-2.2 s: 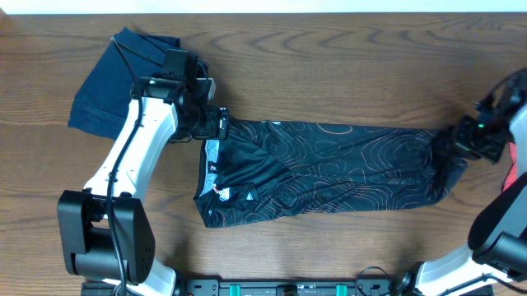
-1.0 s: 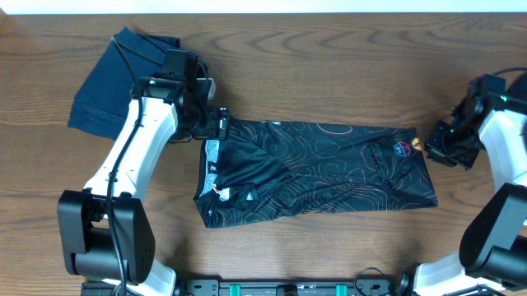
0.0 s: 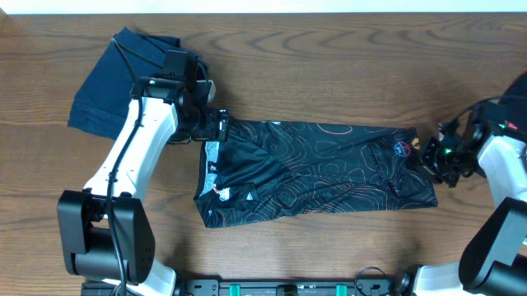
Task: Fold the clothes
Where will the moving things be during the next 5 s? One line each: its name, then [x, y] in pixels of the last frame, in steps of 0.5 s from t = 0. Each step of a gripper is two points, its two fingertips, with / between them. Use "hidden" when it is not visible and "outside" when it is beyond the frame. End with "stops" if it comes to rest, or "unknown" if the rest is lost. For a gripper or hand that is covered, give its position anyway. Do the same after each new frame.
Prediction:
black printed T-shirt: [310, 171] [310, 171] [310, 171] [310, 171] [310, 171] [321, 169] [328, 167] [310, 169] [304, 169] stops
robot's right gripper: [407, 165]/[411, 169] [410, 204]/[411, 205] [404, 161]/[416, 170] [416, 155]/[435, 169] [416, 164]/[429, 173] [416, 168]/[416, 168] [431, 154]/[431, 154] [363, 156]/[363, 156] [340, 162]/[349, 162] [358, 156]/[362, 156] [332, 203]/[332, 203]

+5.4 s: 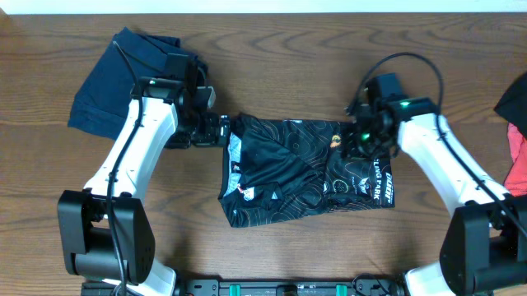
black printed T-shirt: [304, 169] [304, 169] [305, 172] [288, 173] [255, 171] [270, 180] [271, 181] [270, 181] [270, 178] stops
robot's left gripper: [191, 141]/[227, 140] [211, 175]/[243, 170] [244, 168]/[266, 166] [222, 183]/[223, 183] [235, 144]/[236, 144] [281, 178]/[305, 187] [223, 150]/[258, 156] [153, 137]/[193, 131] stops
robot's right gripper: [343, 155]/[343, 155] [358, 153]/[361, 154] [358, 153]/[361, 154] [358, 153]/[361, 154] [359, 150]/[362, 150] [367, 148]/[371, 149] [317, 151]/[327, 150] [254, 183]/[268, 165] [278, 162]/[278, 162] [330, 144]/[343, 141] [285, 195]/[304, 188]

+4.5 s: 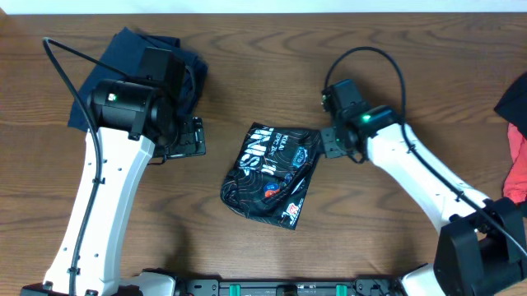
black printed T-shirt: [273, 175] [273, 175] [272, 175] [272, 175] [274, 175] [274, 175] [274, 175] [275, 176] [275, 176] [278, 178] [282, 180]
robot's left gripper: [150, 143]/[191, 137] [150, 140]/[192, 135] [150, 139]/[192, 135] [150, 139]/[192, 135] [152, 145]/[193, 141] [210, 185]/[243, 183] [231, 239]/[234, 239] [240, 219]/[256, 219] [220, 203]/[246, 203] [231, 224]/[232, 223] [231, 212]/[254, 209]
robot's right gripper: [330, 144]/[343, 141] [285, 195]/[304, 188] [265, 210]/[289, 204] [306, 203]/[306, 203] [324, 192]/[343, 188] [298, 168]/[320, 166] [321, 159]/[321, 159] [313, 142]/[331, 142] [312, 152]/[312, 152] [330, 150]/[330, 150] [323, 145]/[336, 145]

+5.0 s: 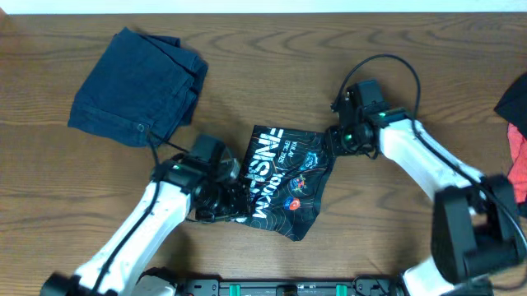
black printed T-shirt: [282, 180] [282, 180] [282, 181] [291, 178] [293, 178] [293, 178] [296, 180] [290, 173] [253, 126] [164, 36] [144, 45]
robot's left gripper: [231, 212]/[254, 209] [228, 183]/[258, 180] [250, 203]/[251, 203] [241, 155]/[242, 155] [230, 180]/[252, 168] [229, 201]/[253, 185] [258, 195]/[277, 180] [271, 188]/[272, 187] [256, 114]/[257, 114] [141, 15]/[143, 14] [136, 22]/[137, 21]
robot's right gripper: [323, 145]/[336, 145] [312, 153]/[312, 153] [297, 155]/[297, 155] [319, 175]/[319, 175] [315, 155]/[315, 155] [309, 164]/[309, 164] [308, 164]/[308, 164] [307, 165]/[307, 165] [329, 145]/[329, 145] [335, 148]/[335, 148] [338, 161]/[338, 161]

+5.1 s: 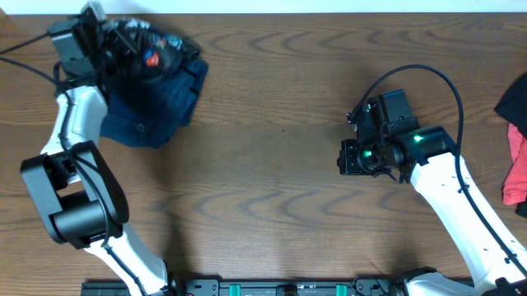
black printed T-shirt: [144, 51] [134, 76] [134, 77] [132, 82] stops
robot's left gripper: [134, 38]/[135, 37] [121, 100]/[123, 97] [102, 99]/[115, 81] [93, 96]/[98, 93] [131, 127]/[153, 118] [105, 144]/[160, 143] [98, 150]/[155, 147] stops
robot's right gripper: [338, 161]/[338, 161] [338, 161]/[338, 161] [338, 159]/[338, 159] [339, 155]/[339, 155] [344, 135]/[344, 135] [377, 125]/[428, 116] [378, 148]/[428, 140] [390, 134]/[442, 132] [382, 162]/[428, 159] [375, 165]/[418, 164] [375, 165]/[418, 164]

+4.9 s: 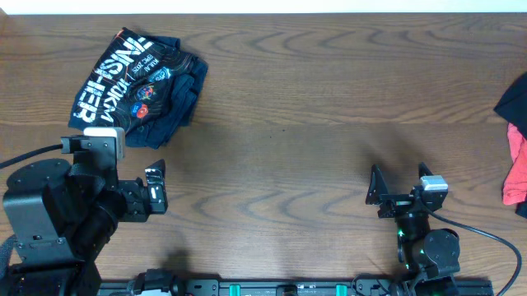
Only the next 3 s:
robot's left gripper: [99, 150]/[156, 148] [99, 150]/[156, 148] [68, 122]/[135, 119] [94, 158]/[153, 155] [126, 158]/[175, 157] [143, 163]/[187, 163] [144, 164]/[188, 164]

